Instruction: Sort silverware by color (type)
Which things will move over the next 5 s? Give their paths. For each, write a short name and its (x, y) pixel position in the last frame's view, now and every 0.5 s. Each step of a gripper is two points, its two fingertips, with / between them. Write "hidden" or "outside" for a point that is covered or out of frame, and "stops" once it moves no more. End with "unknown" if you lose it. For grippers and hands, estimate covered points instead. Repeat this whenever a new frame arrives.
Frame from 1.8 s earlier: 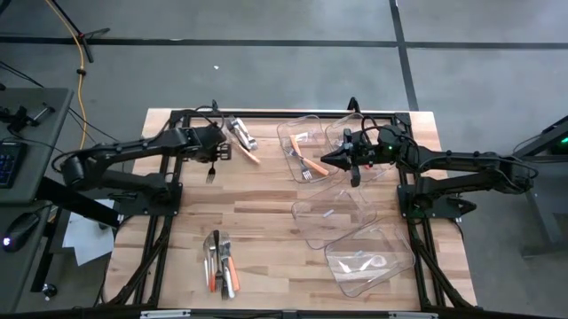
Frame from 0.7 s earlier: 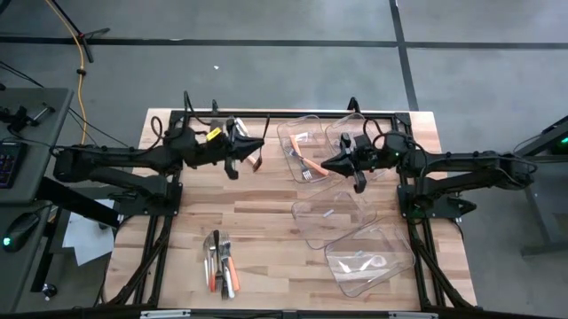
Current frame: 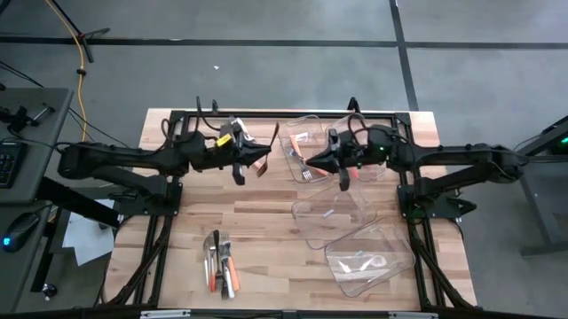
black fork: (269, 152) (276, 153) (278, 153) (280, 153) (282, 153) (286, 152) (302, 145) (327, 136) (333, 135) stops
robot's left gripper: (272, 148)/(272, 148) (279, 150)/(279, 150) (281, 150)/(281, 150) (285, 149)/(285, 149) (285, 148)/(285, 148) (283, 144)/(283, 149) (258, 142)/(260, 152) (238, 139)/(240, 146) stops
robot's right gripper: (305, 162)/(305, 162) (285, 164)/(284, 159) (278, 164)/(278, 156) (277, 160)/(278, 154) (278, 158)/(278, 157) (279, 159)/(279, 158) (301, 148)/(301, 148) (328, 137)/(328, 137) (328, 138)/(328, 138) stops

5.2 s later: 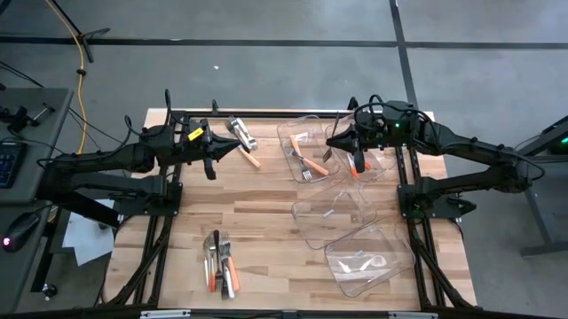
black fork: (332, 139) (332, 139) (332, 139) (333, 159) (334, 180) (335, 200) (327, 211) stops
robot's right gripper: (327, 142)/(327, 142) (327, 142)/(327, 142) (327, 142)/(327, 142) (327, 148)/(327, 148) (333, 183)/(333, 183) (339, 207)/(339, 207) (335, 214)/(335, 214) (332, 214)/(331, 213) (331, 214)/(330, 213) (332, 215)/(331, 214) (336, 212)/(336, 211)

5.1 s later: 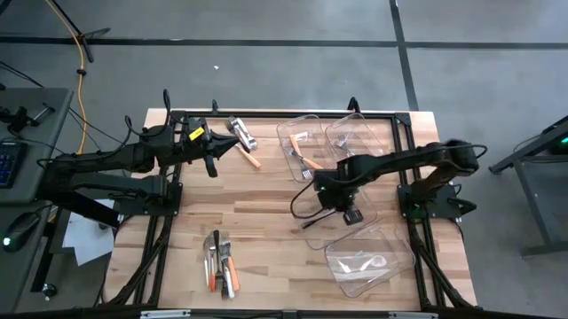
robot's left gripper: (239, 139)/(239, 139) (239, 137)/(239, 137) (239, 137)/(239, 137) (239, 137)/(239, 137) (239, 137)/(239, 137) (238, 136)/(239, 138) (236, 130)/(240, 141) (227, 153)/(231, 161) (199, 208)/(207, 210) (186, 238)/(197, 239) (195, 249)/(206, 251)
robot's right gripper: (338, 211)/(338, 211) (329, 204)/(329, 204) (303, 170)/(303, 170) (302, 167)/(302, 167) (303, 167)/(303, 167) (303, 167)/(303, 167) (303, 167)/(303, 167) (303, 170)/(303, 170) (303, 171)/(303, 171) (306, 179)/(306, 179) (307, 181)/(307, 181)

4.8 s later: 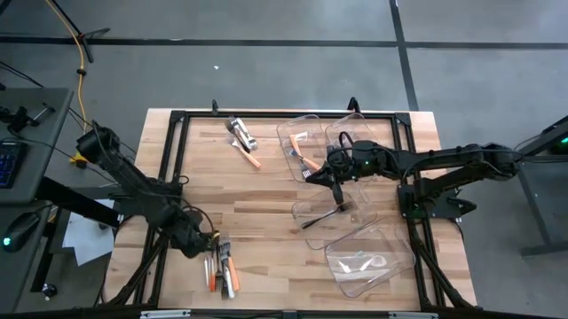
small white-handled fork: (207, 262) (207, 262) (207, 262) (205, 262) (197, 264) (199, 255) (207, 234) (225, 187) (257, 161) (273, 162) (280, 166)
robot's left gripper: (193, 249)/(204, 250) (194, 253)/(204, 256) (195, 251)/(206, 253) (196, 251)/(202, 252) (197, 249)/(197, 249) (194, 244)/(194, 244) (197, 226)/(197, 226) (225, 168)/(225, 168) (261, 150)/(261, 150) (277, 155)/(277, 155) (283, 160)/(283, 160)
robot's right gripper: (306, 180)/(306, 180) (309, 180)/(309, 180) (309, 181)/(309, 181) (309, 181)/(309, 181) (309, 181)/(309, 181) (309, 181)/(309, 181) (309, 181)/(309, 181) (308, 181)/(308, 181) (303, 173)/(303, 173) (303, 178)/(303, 178) (292, 177)/(292, 172)

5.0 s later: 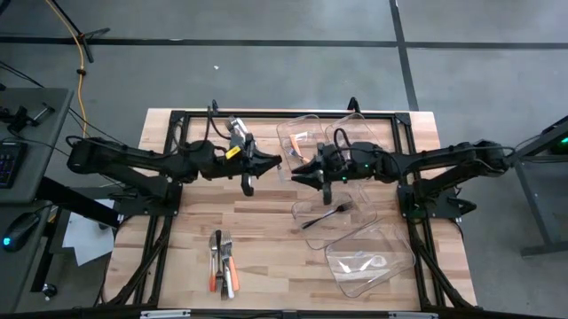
small white-handled fork: (280, 166) (283, 169) (285, 170) (286, 172) (301, 169) (320, 166) (331, 164) (338, 187) (366, 261) (365, 257) (364, 253)
robot's left gripper: (283, 160)/(283, 160) (287, 161)/(287, 161) (289, 164)/(289, 164) (289, 164)/(289, 167) (266, 165)/(266, 172) (255, 169)/(255, 176) stops
robot's right gripper: (292, 177)/(292, 172) (283, 182)/(283, 171) (283, 179)/(284, 176) (284, 179)/(284, 179) (308, 171)/(308, 170) (328, 169)/(328, 168) (328, 169)/(328, 168) (336, 195)/(336, 194) (373, 262)/(372, 262) (377, 258)/(377, 257) (373, 257)/(371, 253)

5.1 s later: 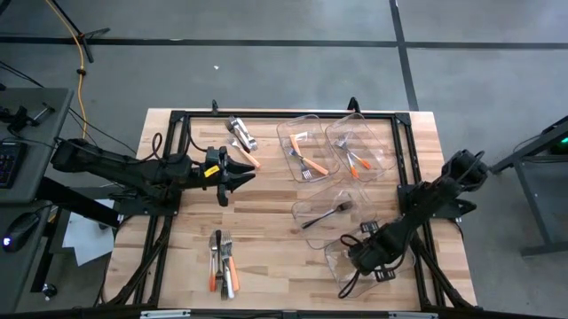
robot's left gripper: (255, 169)/(256, 175) (255, 169)/(256, 175) (255, 169)/(256, 175) (255, 168)/(256, 174) (254, 156)/(255, 162) stops
robot's right gripper: (372, 258)/(371, 253) (370, 262)/(368, 257) (361, 217)/(361, 212) (339, 185)/(339, 181) (320, 169)/(321, 165) (315, 170)/(316, 166) stops

